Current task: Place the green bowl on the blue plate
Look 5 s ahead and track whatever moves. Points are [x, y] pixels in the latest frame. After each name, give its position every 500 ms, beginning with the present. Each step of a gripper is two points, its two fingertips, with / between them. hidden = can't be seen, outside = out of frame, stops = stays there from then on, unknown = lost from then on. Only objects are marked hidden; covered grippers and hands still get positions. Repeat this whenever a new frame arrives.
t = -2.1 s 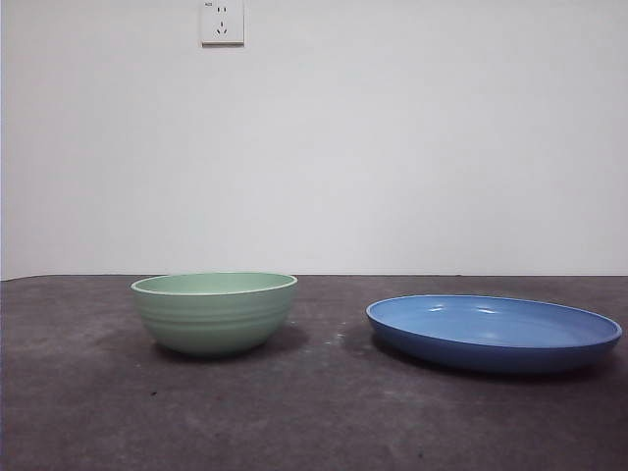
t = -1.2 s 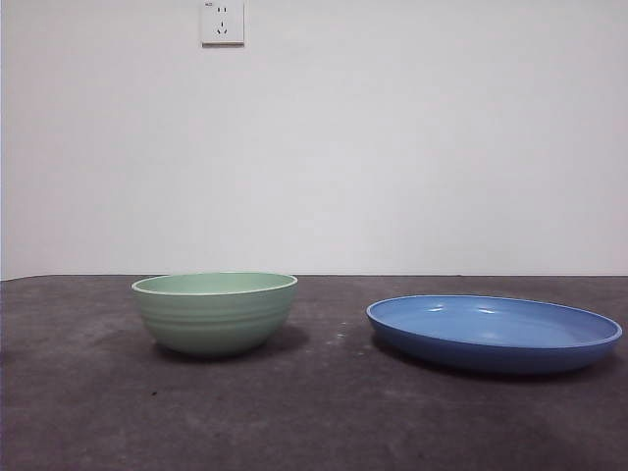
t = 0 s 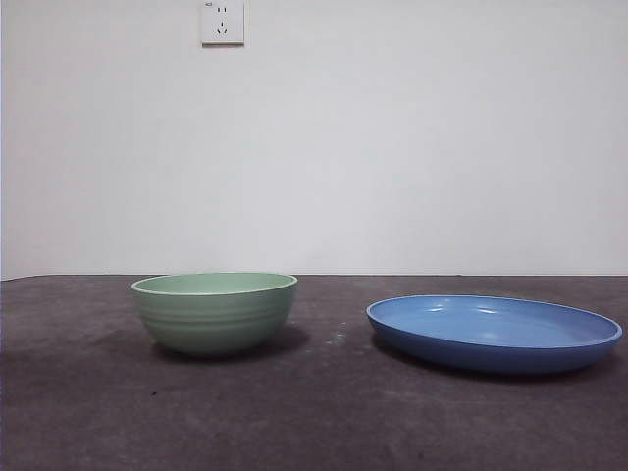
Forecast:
green bowl: [214, 314] [214, 314] [214, 314] [214, 314] [214, 314] [214, 314] [214, 314] [219, 304] [235, 270] [335, 174] [408, 179]
left gripper: outside outside outside [27, 88]/[100, 20] [94, 169]/[167, 138] [115, 268]/[188, 252] [121, 309]/[180, 299] [142, 292]/[161, 288] [159, 251]/[180, 254] [257, 174]/[275, 172] [331, 190]/[348, 184]

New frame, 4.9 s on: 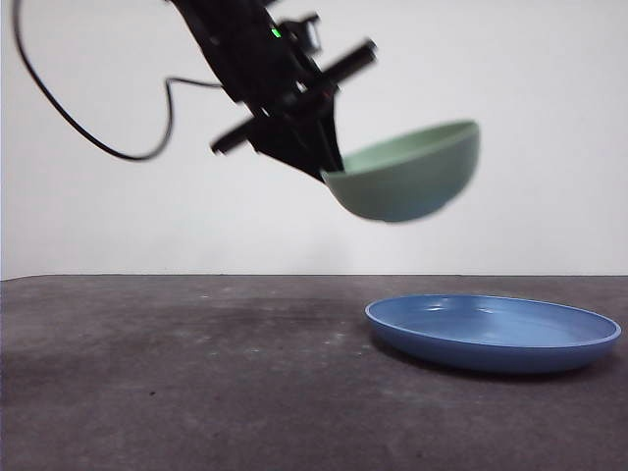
green bowl: [400, 171] [458, 239] [467, 296] [474, 306] stops
left gripper: [324, 183]/[341, 177] [381, 242]/[397, 240] [390, 296]/[405, 294] [389, 301]/[417, 285] [388, 288]/[434, 274] [327, 134]/[372, 108] [227, 64]/[272, 34] [145, 64]/[190, 14] outside outside outside

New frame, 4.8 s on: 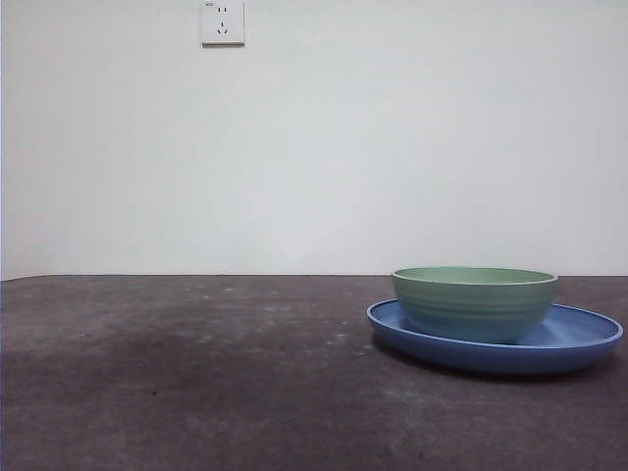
green bowl: [475, 306] [475, 306] [475, 306] [474, 304] [458, 263] [375, 216] [309, 263] [298, 302] stops
blue plate: [494, 335] [494, 335] [494, 335] [493, 332] [479, 291] [390, 246] [320, 295] [309, 332] stops
right gripper: outside [588, 212]/[626, 230] [571, 311]/[619, 329] [585, 326]/[601, 329] [570, 277]/[585, 278] [484, 234]/[499, 235] [419, 283]/[433, 284] [403, 313]/[428, 322] [433, 204]/[468, 223] [512, 67]/[550, 103] outside

